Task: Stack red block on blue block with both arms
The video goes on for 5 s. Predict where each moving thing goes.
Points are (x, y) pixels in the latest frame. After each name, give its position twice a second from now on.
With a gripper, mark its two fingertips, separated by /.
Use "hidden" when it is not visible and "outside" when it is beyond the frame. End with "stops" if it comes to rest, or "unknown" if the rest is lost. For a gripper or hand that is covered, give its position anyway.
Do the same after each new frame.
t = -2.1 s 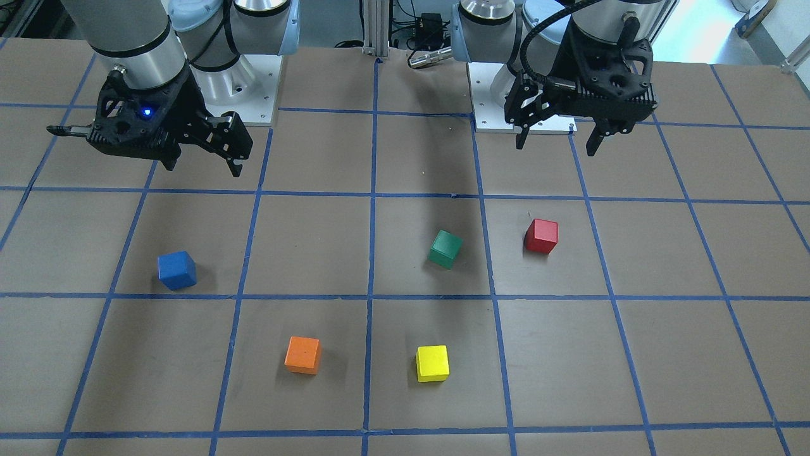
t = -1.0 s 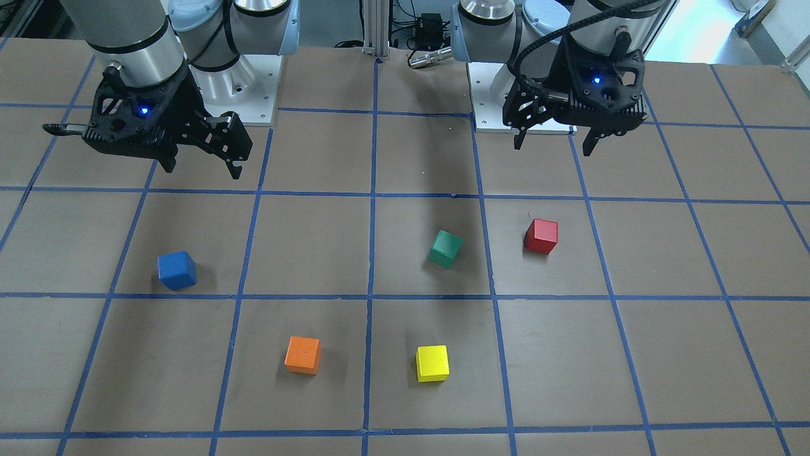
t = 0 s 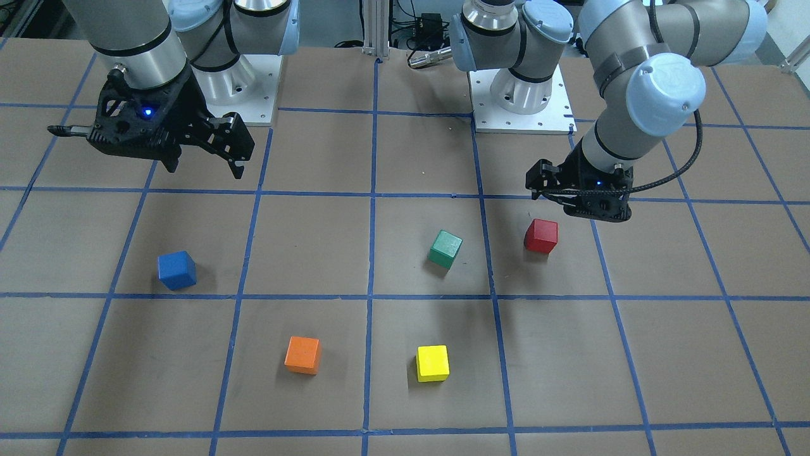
red block: (542, 236) (542, 236) (543, 240) (547, 248) (510, 263) (467, 273) (423, 282) (379, 290) (368, 293) stops
robot's left gripper: (577, 204)/(532, 197) (566, 228)/(524, 218) (559, 237)/(522, 227) (558, 248)/(533, 242) (499, 266)/(471, 264) (412, 277)/(384, 276) (390, 284)/(362, 283) (415, 290)/(366, 287) (510, 254)/(456, 247) (563, 183)/(502, 175) (584, 156)/(519, 149)
robot's right gripper: (238, 173)/(178, 168) (237, 173)/(177, 168) (236, 173)/(176, 168) (235, 173)/(175, 168) (236, 172)/(176, 167) (237, 172)/(176, 167) (236, 172)/(176, 167) (238, 173)/(178, 169) (246, 191)/(189, 186) (315, 240)/(262, 236) (377, 260)/(328, 259)

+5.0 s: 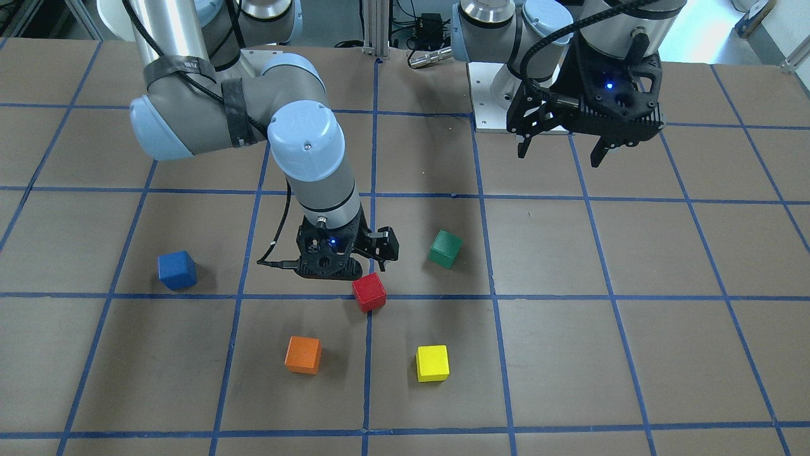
red block: (368, 293) (370, 294) (371, 295) (371, 295) (356, 285) (332, 269) (283, 260) (222, 253) (161, 246) (158, 249) (160, 253)
robot's right gripper: (378, 261)/(329, 260) (388, 267)/(341, 274) (390, 275)/(345, 283) (394, 280)/(352, 290) (386, 282)/(361, 288) (360, 263)/(332, 268) (261, 244)/(229, 244) (208, 233)/(176, 236) (172, 239)/(141, 246) (178, 241)/(148, 248) (180, 247)/(151, 254)

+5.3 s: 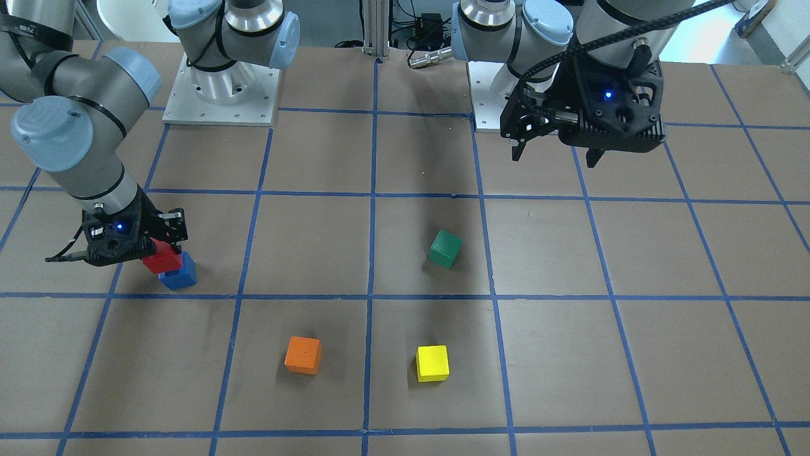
robot's right gripper: (178, 250)/(148, 257) (181, 252)/(151, 259) (181, 253)/(151, 260) (180, 254)/(151, 261) (178, 259)/(149, 266) (178, 260)/(148, 267) (179, 259)/(149, 266) (181, 258)/(148, 265) (186, 250)/(136, 261) (166, 223)/(110, 232) (165, 177)/(104, 182)

